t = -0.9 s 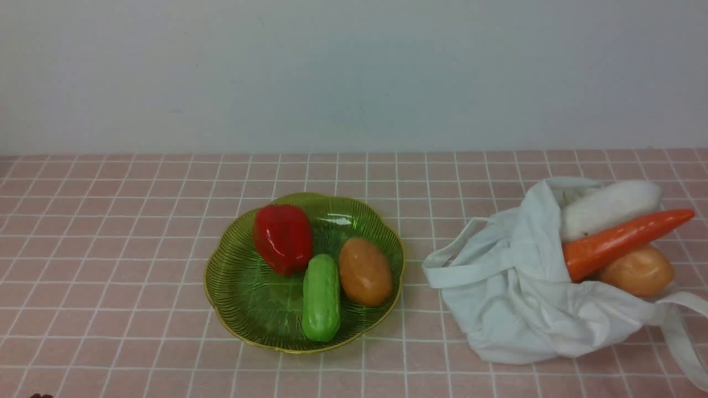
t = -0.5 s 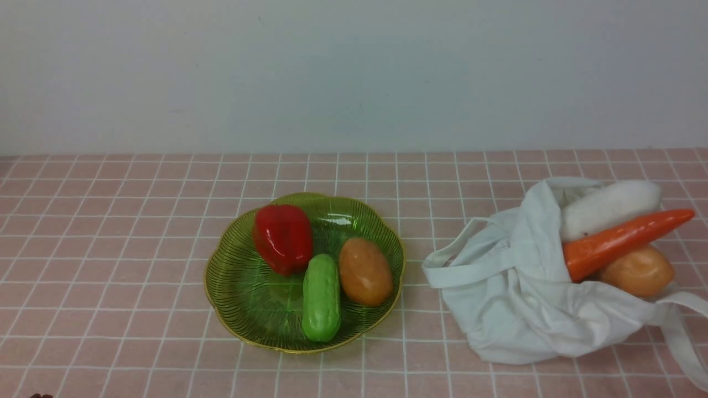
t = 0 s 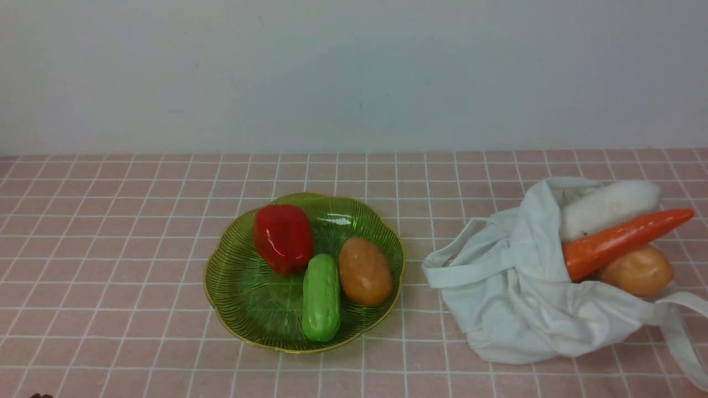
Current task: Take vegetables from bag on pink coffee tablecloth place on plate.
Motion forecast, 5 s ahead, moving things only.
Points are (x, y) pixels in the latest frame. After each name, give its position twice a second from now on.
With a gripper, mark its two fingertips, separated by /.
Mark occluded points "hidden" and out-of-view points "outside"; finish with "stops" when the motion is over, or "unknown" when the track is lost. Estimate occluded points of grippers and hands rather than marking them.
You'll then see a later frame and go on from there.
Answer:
orange carrot with green leaves: (617, 243) (617, 243) (617, 243) (617, 245) (618, 255) (618, 265) (488, 246) (358, 227) (298, 243) (294, 265) (283, 269)
robot's right gripper: outside outside outside (706, 177)/outside (639, 208)/(694, 223) (649, 212)/(661, 216) (705, 81)/outside (414, 61)/(426, 63) (284, 172)/(295, 171) (287, 205)/(329, 196) (342, 101)/(393, 84)

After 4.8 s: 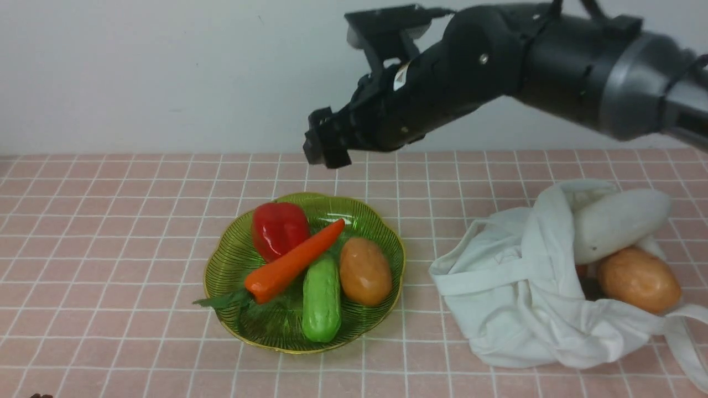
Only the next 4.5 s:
robot's right gripper: (311, 153)/(361, 137) outside outside outside outside outside outside stops

